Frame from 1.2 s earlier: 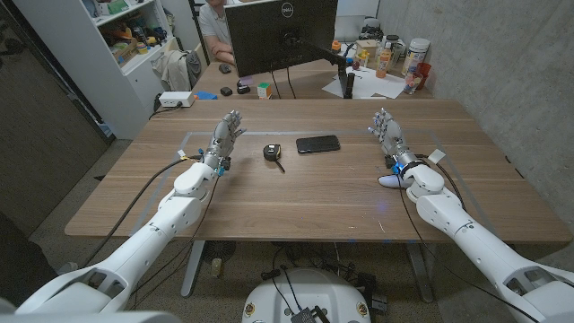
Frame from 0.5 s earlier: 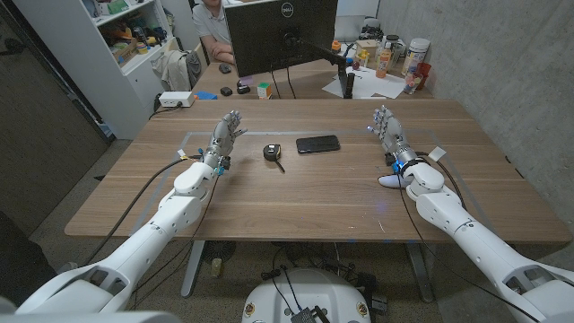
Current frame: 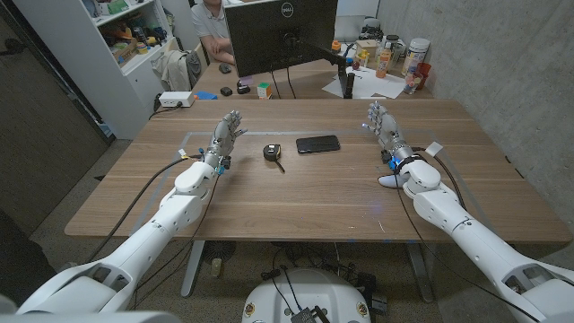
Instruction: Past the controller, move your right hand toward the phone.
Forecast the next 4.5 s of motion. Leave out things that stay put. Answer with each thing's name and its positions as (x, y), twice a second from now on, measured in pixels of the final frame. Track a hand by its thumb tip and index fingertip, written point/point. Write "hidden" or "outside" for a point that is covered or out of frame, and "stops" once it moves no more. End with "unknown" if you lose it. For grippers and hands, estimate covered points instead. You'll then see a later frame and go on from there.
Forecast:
right robot hand: (362, 125)/(370, 104) (349, 120)/(355, 99) (337, 115)/(339, 95) (328, 115)/(321, 99) (313, 121)/(314, 103) (300, 128)/(306, 108) (298, 136)/(303, 115) (299, 142)/(304, 122) (299, 147)/(304, 127) (299, 147)/(303, 128)

